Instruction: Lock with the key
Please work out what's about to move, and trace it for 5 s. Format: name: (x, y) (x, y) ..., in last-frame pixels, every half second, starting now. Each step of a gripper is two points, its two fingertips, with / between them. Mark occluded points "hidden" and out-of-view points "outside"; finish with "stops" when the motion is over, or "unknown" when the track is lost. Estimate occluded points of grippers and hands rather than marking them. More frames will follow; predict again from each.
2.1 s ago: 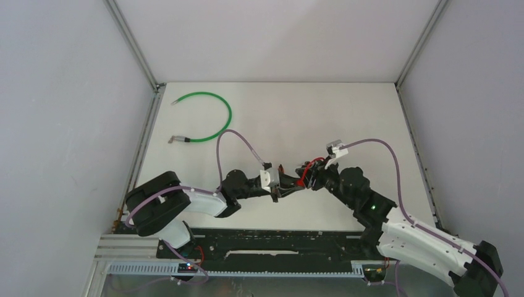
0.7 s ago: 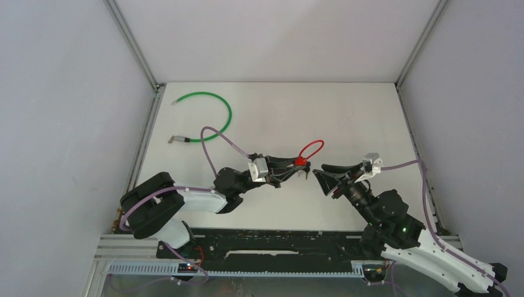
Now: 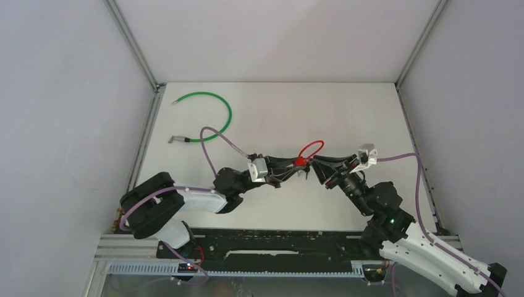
red cable padlock: (308, 153) (308, 153) (308, 153) (307, 154) (302, 154) (302, 156) (302, 159) (305, 164) (310, 167) (310, 161) (310, 157)
robot's right gripper: (309, 158)/(312, 156) (307, 158)/(312, 155) (305, 154)/(307, 153) (305, 154)/(305, 154) (301, 153)/(301, 153) (301, 156)/(301, 156) (301, 159)/(301, 159) (304, 167)/(304, 167) (306, 170)/(306, 170) (309, 162)/(309, 162) (309, 155)/(309, 155)

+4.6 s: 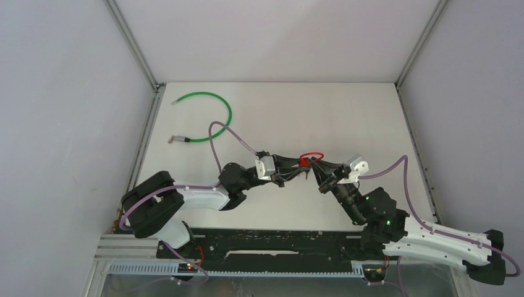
red cable padlock: (309, 159) (310, 156) (314, 154) (316, 154) (317, 150) (316, 151) (316, 150) (318, 151) (318, 153) (318, 156) (317, 158)
robot's right gripper: (309, 159)/(309, 159) (310, 155)/(310, 155) (317, 155)/(317, 155) (315, 156)/(315, 156) (318, 152)/(318, 152) (316, 151)/(316, 151) (316, 148)/(316, 148) (315, 152)/(315, 152) (318, 153)/(318, 153) (315, 153)/(315, 153) (314, 160)/(314, 160)

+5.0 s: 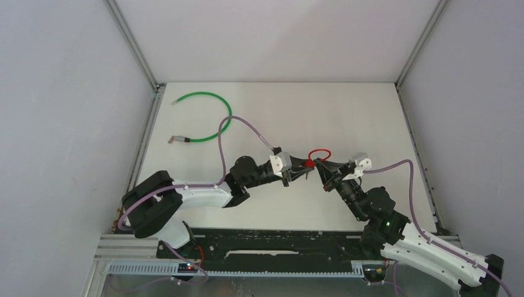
red cable padlock: (317, 158) (314, 158) (314, 158) (310, 148) (308, 145) (308, 148) (308, 147) (308, 138) (314, 150) stops
robot's left gripper: (313, 164)/(314, 166) (312, 164)/(313, 167) (311, 165)/(312, 167) (309, 156)/(310, 157) (308, 156)/(309, 158) (307, 158)/(308, 160) (308, 158)/(308, 160) (304, 149)/(305, 151) (309, 159)/(310, 161) stops
robot's right gripper: (314, 160)/(314, 160) (311, 161)/(311, 161) (312, 163)/(312, 163) (309, 153)/(309, 153) (307, 154)/(307, 154) (307, 156)/(307, 156) (306, 162)/(309, 160) (310, 178)/(315, 172) (316, 165)/(325, 161) (315, 155)/(321, 153) (312, 155)/(314, 154)

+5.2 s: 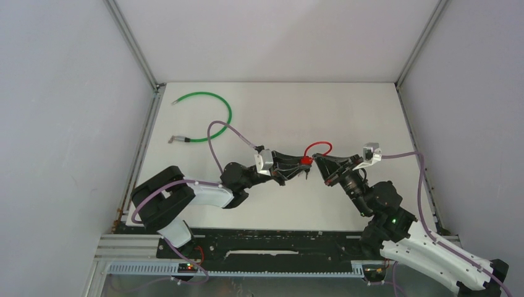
red cable padlock: (315, 153) (306, 151) (306, 152) (309, 154) (306, 160) (306, 166) (309, 166) (313, 164) (315, 161) (315, 158) (313, 157)
robot's left gripper: (310, 160)/(311, 163) (309, 158)/(309, 160) (309, 159)/(310, 162) (308, 160)/(309, 162) (304, 166)/(305, 168) (301, 173)/(302, 175) (302, 175)/(303, 177) (310, 169)/(311, 171) (313, 162)/(314, 165) (316, 158)/(317, 161) (320, 161)/(321, 164)
robot's right gripper: (314, 155)/(314, 155) (306, 151)/(306, 151) (308, 155)/(308, 155) (307, 156)/(307, 156) (304, 164)/(304, 164) (302, 172)/(302, 172) (303, 175)/(303, 175) (311, 170)/(311, 170) (318, 160)/(318, 160) (317, 153)/(317, 153) (315, 149)/(315, 149)

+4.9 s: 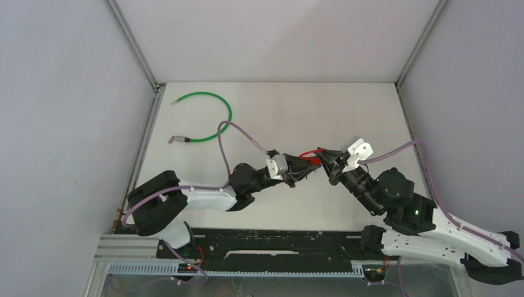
red cable padlock: (312, 157) (317, 156) (319, 155) (321, 154) (319, 156) (317, 156) (316, 156) (316, 155) (315, 156) (313, 159) (315, 146)
robot's right gripper: (314, 149)/(314, 149) (320, 153)/(320, 153) (321, 155)/(321, 155) (324, 154)/(324, 154) (320, 156)/(320, 156) (318, 156)/(318, 156) (317, 155)/(317, 155) (319, 156)/(319, 156) (316, 153)/(316, 153) (314, 162)/(314, 162) (315, 171)/(323, 164)

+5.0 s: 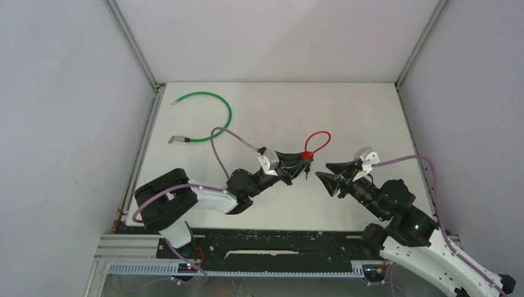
red cable padlock: (315, 145) (305, 132) (309, 138) (313, 143) (314, 144) (318, 150) (322, 156) stops
robot's left gripper: (311, 155)/(312, 157) (304, 146)/(306, 147) (308, 150)/(309, 152) (311, 155)/(312, 157) (312, 156)/(313, 158) (314, 158)/(314, 161) (319, 164)/(320, 167) stops
robot's right gripper: (316, 171)/(324, 164) (311, 175)/(315, 170) (303, 169)/(309, 163) (302, 164)/(306, 160) (304, 162)/(305, 162) (305, 164)/(305, 164) (310, 168)/(310, 168) (311, 171)/(311, 171) (319, 173)/(328, 158) (325, 162)/(334, 151) (321, 159)/(322, 157)

